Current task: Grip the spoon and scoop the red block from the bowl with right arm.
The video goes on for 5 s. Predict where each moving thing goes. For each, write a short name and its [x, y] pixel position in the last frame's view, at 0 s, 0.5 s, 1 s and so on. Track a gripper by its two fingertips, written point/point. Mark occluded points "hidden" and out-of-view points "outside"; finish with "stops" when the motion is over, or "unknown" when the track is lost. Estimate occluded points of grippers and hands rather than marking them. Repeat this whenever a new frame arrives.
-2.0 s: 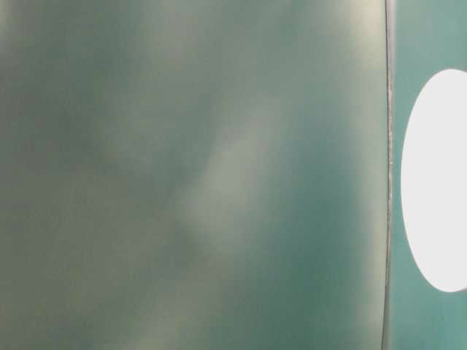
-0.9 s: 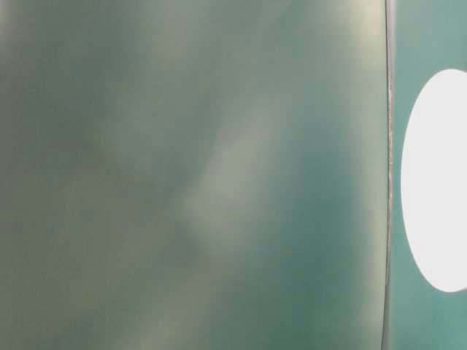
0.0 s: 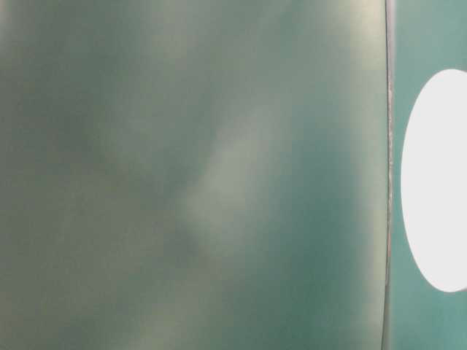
red plastic spoon: hidden [371, 57] [301, 105] [253, 142] [263, 136] [315, 128] [388, 125] [419, 102] [441, 104] [451, 125] [445, 158]
black robot gripper: outside outside [287, 49]/[295, 48] [236, 97]/[243, 96] [241, 93]/[247, 92] [283, 91]/[289, 91] [348, 99]/[353, 99] [380, 81]/[382, 83] [407, 86]/[408, 88] [422, 109]/[421, 111] [414, 140]/[413, 142]

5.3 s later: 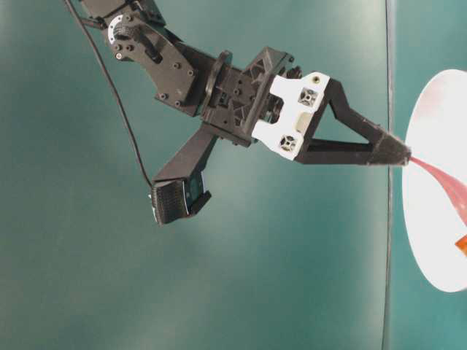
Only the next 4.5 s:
red plastic spoon: [441, 176] [438, 186] [434, 182] [415, 175] [374, 164] [334, 157] [299, 153] [278, 147] [280, 140] [284, 139]
red-orange block: [463, 245] [462, 246] [457, 242] [432, 237] [381, 224] [335, 209] [296, 205] [274, 199] [278, 192] [282, 191]
black robot gripper: [409, 156]/[407, 158] [405, 165]/[403, 167] [401, 157]/[400, 160] [385, 146]/[385, 148] [347, 132]/[350, 132] [309, 121]/[313, 121] [275, 116]/[280, 115] [254, 107]/[260, 106] [254, 99]/[260, 98] [257, 98]/[263, 96]

